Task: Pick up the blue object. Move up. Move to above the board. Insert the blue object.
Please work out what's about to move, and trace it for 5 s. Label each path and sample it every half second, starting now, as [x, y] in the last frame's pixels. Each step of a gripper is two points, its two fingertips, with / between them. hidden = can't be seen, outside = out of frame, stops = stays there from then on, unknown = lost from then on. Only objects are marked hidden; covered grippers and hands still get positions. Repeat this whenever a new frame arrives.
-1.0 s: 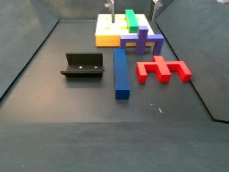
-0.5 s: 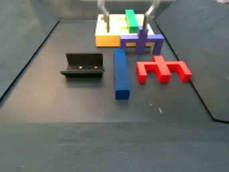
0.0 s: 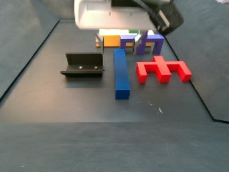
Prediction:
long blue block: [122, 74] [122, 74] [122, 74] [121, 74] [121, 73] [121, 71] [121, 63] [122, 45] [130, 1] hidden hidden
gripper: [103, 51]/[132, 52] [104, 66]/[131, 66] [107, 70]/[133, 70] [113, 70]/[125, 70] [113, 68]/[124, 68] [112, 68]/[124, 68] [113, 64]/[125, 64] [114, 37]/[128, 37] outside outside outside

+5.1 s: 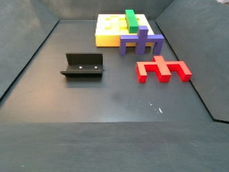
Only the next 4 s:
long blue block: hidden hidden hidden hidden [111, 5] [113, 11] [114, 17] [115, 21] [116, 21]
gripper: outside outside outside outside [106, 1]/[115, 2] [106, 12]/[115, 13] [109, 18]/[117, 19] [110, 18]/[119, 19] [110, 20]/[119, 20]

